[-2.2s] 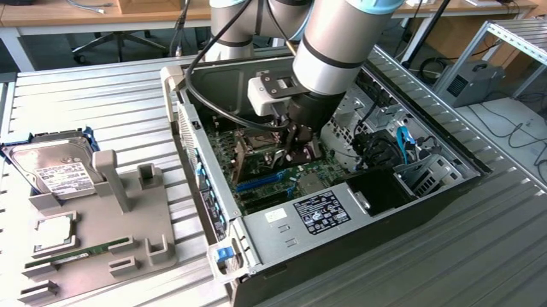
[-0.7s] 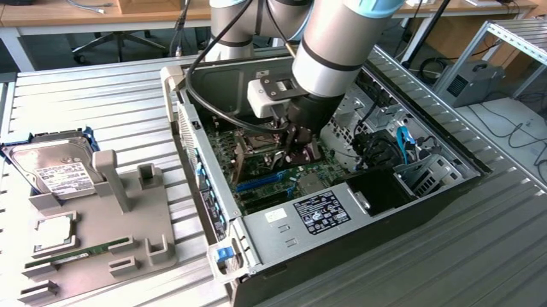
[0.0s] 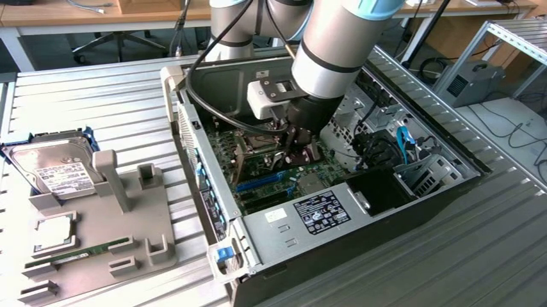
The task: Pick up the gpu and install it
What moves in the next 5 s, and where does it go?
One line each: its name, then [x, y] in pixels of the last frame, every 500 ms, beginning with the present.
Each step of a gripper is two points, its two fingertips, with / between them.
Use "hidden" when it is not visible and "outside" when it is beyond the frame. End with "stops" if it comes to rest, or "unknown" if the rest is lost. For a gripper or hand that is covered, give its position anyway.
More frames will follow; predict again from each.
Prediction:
graphics card: [278, 159] [278, 160] [278, 160] [277, 161] [276, 161] [273, 162] [270, 159] [268, 157] [268, 159] [265, 160] [262, 161]
robot gripper: [282, 159]/[280, 154] [282, 160]/[280, 155] [282, 160]/[280, 155] [281, 161]/[280, 156] [280, 161]/[279, 156] [279, 161]/[277, 156] [276, 158]/[274, 153] [273, 156]/[272, 151] [273, 157]/[271, 152] [269, 158]/[268, 153] [266, 159]/[264, 154]

